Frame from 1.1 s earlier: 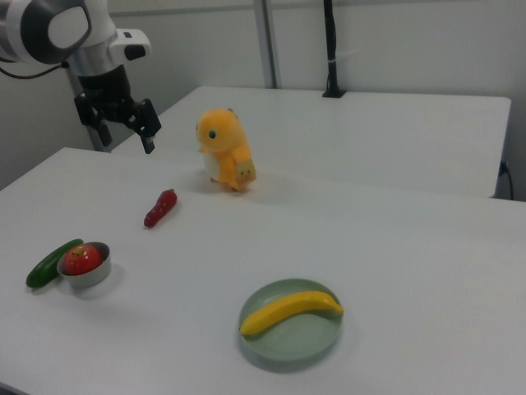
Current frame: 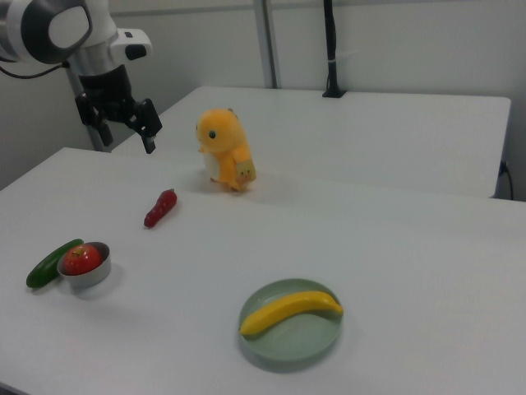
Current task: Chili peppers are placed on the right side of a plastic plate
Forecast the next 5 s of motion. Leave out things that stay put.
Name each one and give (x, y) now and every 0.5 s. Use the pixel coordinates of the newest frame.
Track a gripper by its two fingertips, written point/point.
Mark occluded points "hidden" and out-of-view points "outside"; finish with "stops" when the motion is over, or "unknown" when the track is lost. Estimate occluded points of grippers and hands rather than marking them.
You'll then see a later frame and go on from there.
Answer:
red chili pepper: (161, 208) (161, 208) (161, 208) (161, 208) (161, 208) (161, 208) (162, 208) (163, 208) (164, 198) (173, 190) (213, 187)
gripper: (151, 151)/(113, 144) (154, 153)/(116, 146) (172, 147)/(137, 141) (165, 159)/(134, 151) (170, 178)/(142, 170) (171, 200)/(145, 191) (173, 208)/(147, 200) (171, 209)/(157, 206) (169, 208)/(159, 206) (171, 185)/(161, 182) (196, 156)/(186, 153)

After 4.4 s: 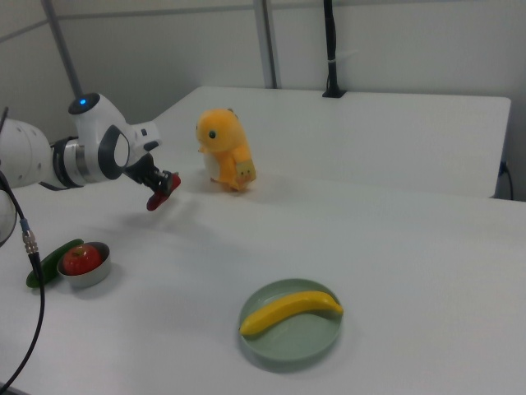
red chili pepper: (164, 191) (204, 188) (244, 185) (284, 186) (327, 244) (368, 301) (371, 321) (370, 328) (369, 331) stops
gripper: (170, 193)/(160, 190) (189, 161)/(179, 158) (234, 147)/(223, 143) (295, 188)/(281, 184) (345, 256)/(328, 250) (382, 304)/(364, 298) (386, 329)/(369, 323) (395, 332)/(354, 317) (398, 290)/(351, 273) (355, 214)/(314, 188) (264, 158)/(231, 127)

